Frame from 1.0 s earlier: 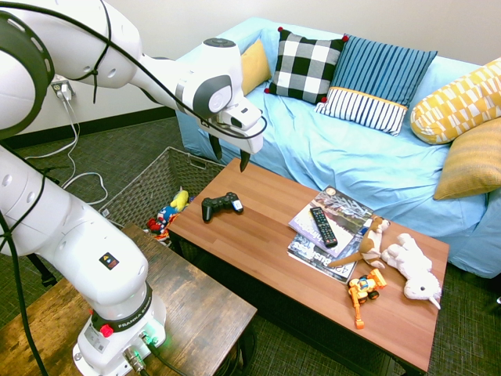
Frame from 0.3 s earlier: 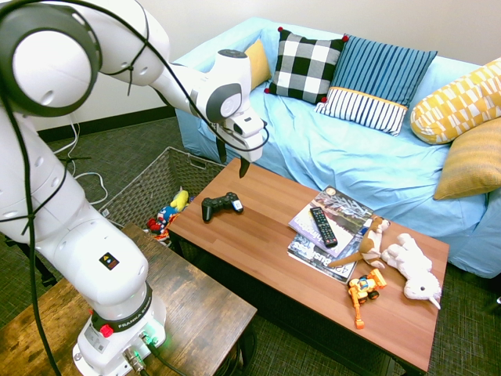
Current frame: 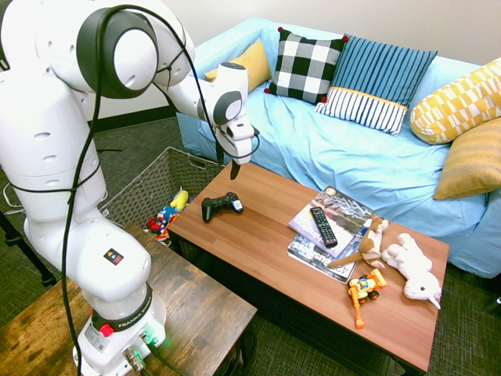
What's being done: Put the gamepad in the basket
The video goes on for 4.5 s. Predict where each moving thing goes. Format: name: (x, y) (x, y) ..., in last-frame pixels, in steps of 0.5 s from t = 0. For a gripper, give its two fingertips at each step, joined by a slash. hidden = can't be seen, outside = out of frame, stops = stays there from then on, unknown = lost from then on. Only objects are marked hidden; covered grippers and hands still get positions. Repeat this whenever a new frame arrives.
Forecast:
black gamepad: (222, 205) (222, 205) (222, 205) (222, 205) (222, 205) (221, 199) (212, 178) (188, 162) (167, 168) (160, 185)
gripper: (234, 177)/(222, 163) (227, 190)/(219, 176) (225, 200)/(217, 188) (226, 209)/(218, 197) (225, 210)/(218, 198) (224, 206)/(220, 199) (223, 188)/(216, 180) (185, 159)/(177, 154) (175, 168)/(167, 163) (164, 191)/(156, 187)

